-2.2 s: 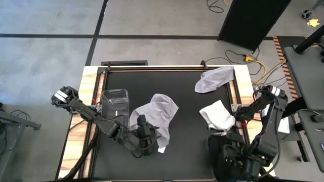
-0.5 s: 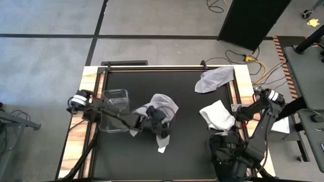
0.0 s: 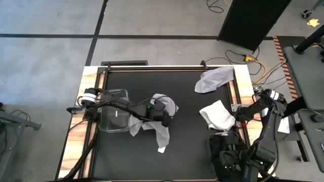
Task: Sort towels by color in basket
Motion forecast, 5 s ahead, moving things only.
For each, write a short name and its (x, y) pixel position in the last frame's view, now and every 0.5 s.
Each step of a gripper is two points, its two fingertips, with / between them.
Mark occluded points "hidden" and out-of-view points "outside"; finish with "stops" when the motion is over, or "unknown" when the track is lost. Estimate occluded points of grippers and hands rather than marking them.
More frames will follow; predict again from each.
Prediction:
grey towel with white tag: (155, 118) (157, 116) (157, 115) (150, 110) (135, 105) (122, 102) (115, 104) (113, 109) (115, 113) (115, 115) (115, 116)
left gripper: (158, 119)/(160, 108) (160, 115)/(161, 112) (160, 112)/(161, 110) (151, 107)/(151, 105) (132, 101)/(131, 99) (118, 94)/(117, 92) (112, 96)/(110, 94) (113, 106)/(112, 103) (118, 113)/(117, 110) (120, 115)/(121, 110) (120, 110)/(121, 105)
right gripper: (224, 154)/(225, 150) (224, 153)/(225, 149) (218, 149)/(219, 145) (209, 143)/(210, 140) (205, 143)/(205, 141) (202, 145)/(202, 143) (200, 145)/(201, 144) stops

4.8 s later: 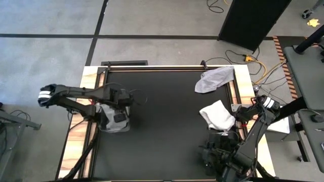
white towel: (218, 116) (218, 116) (218, 116) (218, 116) (218, 116) (218, 116) (217, 117) (200, 121) (186, 123) (184, 122) (184, 122)
left gripper: (120, 110)/(121, 106) (119, 109)/(120, 105) (117, 110)/(118, 106) (117, 110)/(118, 106) (119, 108)/(120, 105) (121, 107)/(122, 103) (129, 106)/(129, 103) (140, 108)/(140, 103) (155, 116)/(157, 108) (171, 123)/(174, 113) (182, 127)/(185, 116)
right gripper: (198, 147)/(199, 146) (197, 144)/(197, 142) (192, 146)/(195, 136) (194, 144)/(196, 132) (192, 134)/(193, 121) (190, 124)/(189, 111) (200, 123)/(199, 116) (192, 124)/(191, 121) (184, 124)/(182, 119) (190, 128)/(188, 120) (205, 138)/(204, 128)

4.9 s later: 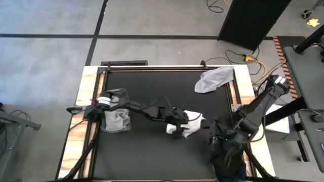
white towel: (184, 122) (183, 121) (181, 118) (162, 100) (132, 102) (114, 106) (115, 112) (115, 112) (115, 114) stops
left gripper: (182, 128)/(186, 116) (182, 122)/(183, 119) (180, 119)/(181, 116) (161, 106)/(162, 103) (132, 107)/(133, 104) (116, 111)/(117, 107) (118, 113)/(119, 107) (120, 110)/(121, 106) (119, 111)/(120, 107) (120, 108)/(121, 105) (125, 106)/(125, 102)
right gripper: (205, 136)/(204, 127) (207, 143)/(204, 131) (207, 143)/(204, 131) (207, 143)/(204, 131) (207, 143)/(204, 131) (207, 143)/(204, 131) (207, 142)/(204, 130) (205, 132)/(204, 121) (199, 112)/(200, 100) (199, 98)/(200, 91) (196, 94)/(196, 91)

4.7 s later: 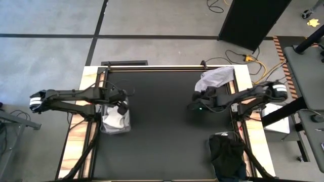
grey towel: (214, 79) (208, 82) (203, 85) (184, 103) (176, 112) (176, 112) (175, 110) (162, 113) (137, 119) (111, 123) (104, 119)
left gripper: (121, 107)/(123, 103) (127, 105)/(127, 102) (132, 103)/(132, 101) (144, 104)/(143, 97) (154, 112)/(154, 100) (168, 112)/(169, 100) (168, 109)/(168, 106) (156, 113)/(157, 110) (133, 118)/(133, 115) (110, 118)/(110, 116) (105, 111)/(105, 109)
right gripper: (200, 94)/(200, 89) (193, 95)/(194, 92) (186, 97)/(187, 94) (173, 120)/(172, 115) (177, 143)/(181, 133) (186, 149)/(187, 140) (189, 150)/(191, 141) (188, 148)/(190, 139) stops

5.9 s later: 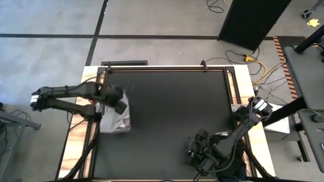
grey towel with white tag: (115, 117) (115, 117) (115, 117) (118, 112) (119, 111) (118, 111) stops
clear plastic basket: (115, 112) (115, 112) (115, 112) (117, 106) (118, 105) (117, 106) (117, 106) stops
left gripper: (119, 102)/(119, 99) (124, 99)/(124, 96) (119, 112)/(120, 109) (119, 109)/(120, 106) (120, 106)/(121, 103) (121, 104)/(122, 101) (121, 104)/(122, 101) (121, 106)/(121, 103) (121, 109)/(121, 106) (128, 108)/(128, 106) (139, 106)/(139, 104)
right gripper: (185, 148)/(188, 138) (184, 148)/(188, 138) (185, 148)/(188, 139) (185, 148)/(188, 139) (185, 148)/(189, 139) (185, 148)/(189, 139) (184, 147)/(187, 138) (181, 146)/(184, 137) (178, 144)/(180, 136) (174, 134)/(175, 129) (169, 119)/(169, 116)

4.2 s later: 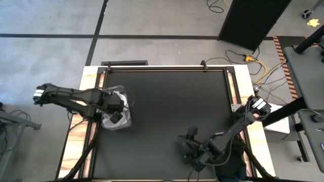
left gripper: (120, 110)/(121, 107) (132, 108)/(132, 105) (144, 105)/(144, 104) (150, 105)/(150, 103) (150, 105)/(150, 104) (144, 104)/(144, 102) (137, 104)/(137, 102) (133, 106)/(133, 104) (130, 107)/(130, 105) stops
right gripper: (177, 143)/(179, 136) (172, 128)/(173, 124) (167, 114)/(167, 111) (167, 105)/(167, 104) (177, 105)/(177, 103) (184, 105)/(184, 103) (192, 106)/(192, 104) (199, 107)/(199, 105) (202, 108)/(202, 106) (206, 106)/(206, 105) (206, 107)/(206, 105)

